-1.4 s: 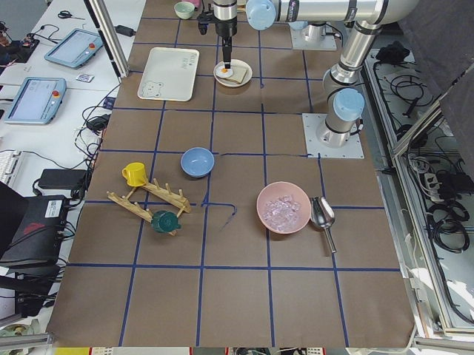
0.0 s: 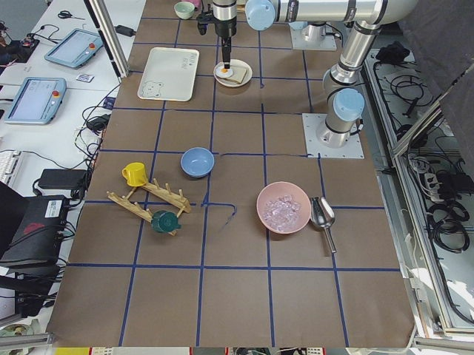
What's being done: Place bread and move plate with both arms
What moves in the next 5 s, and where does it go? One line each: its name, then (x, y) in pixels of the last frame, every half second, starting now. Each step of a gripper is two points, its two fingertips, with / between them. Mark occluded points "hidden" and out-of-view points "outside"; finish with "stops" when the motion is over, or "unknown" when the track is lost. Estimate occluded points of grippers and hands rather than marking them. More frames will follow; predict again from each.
left gripper: (227, 69)/(227, 64) (226, 69)/(226, 64) (226, 69)/(226, 64) (226, 69)/(226, 65) (225, 69)/(225, 65) (221, 71)/(221, 67) (219, 74)/(219, 69) (218, 75)/(218, 71) (217, 77)/(217, 73) (223, 84)/(223, 79) (231, 90)/(231, 85)

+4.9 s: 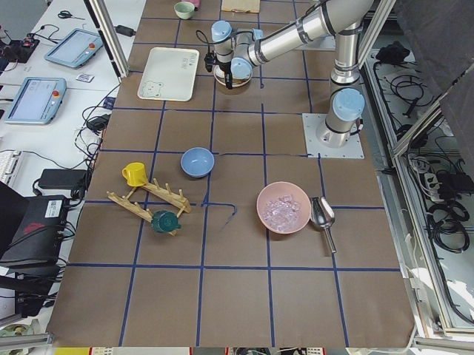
brown-crusted bread slice: (236, 71) hidden hidden hidden hidden hidden hidden hidden hidden (173, 69) (173, 69)
round cream plate with food: (233, 73) (233, 73) (231, 72) (227, 68) (222, 64) (209, 60) (193, 63) (178, 66) (171, 68) stops
left gripper: (230, 89)/(230, 84) (233, 91)/(233, 86) (235, 90)/(235, 85) (230, 84)/(230, 80) (225, 78)/(225, 75) (213, 74)/(213, 71) (196, 76)/(196, 73) (177, 79)/(177, 76) (168, 79)/(168, 75) (167, 76)/(167, 72) (181, 71)/(181, 66)

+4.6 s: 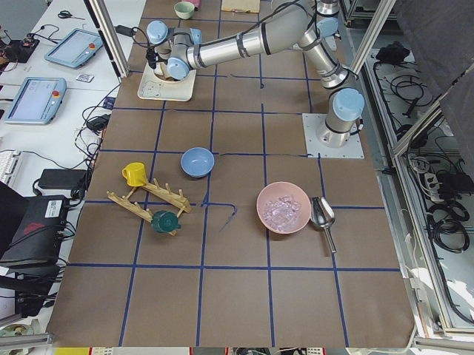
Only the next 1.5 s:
left gripper: (167, 76)/(167, 72) (183, 70)/(183, 65) (199, 63)/(199, 59) (213, 58)/(213, 53)

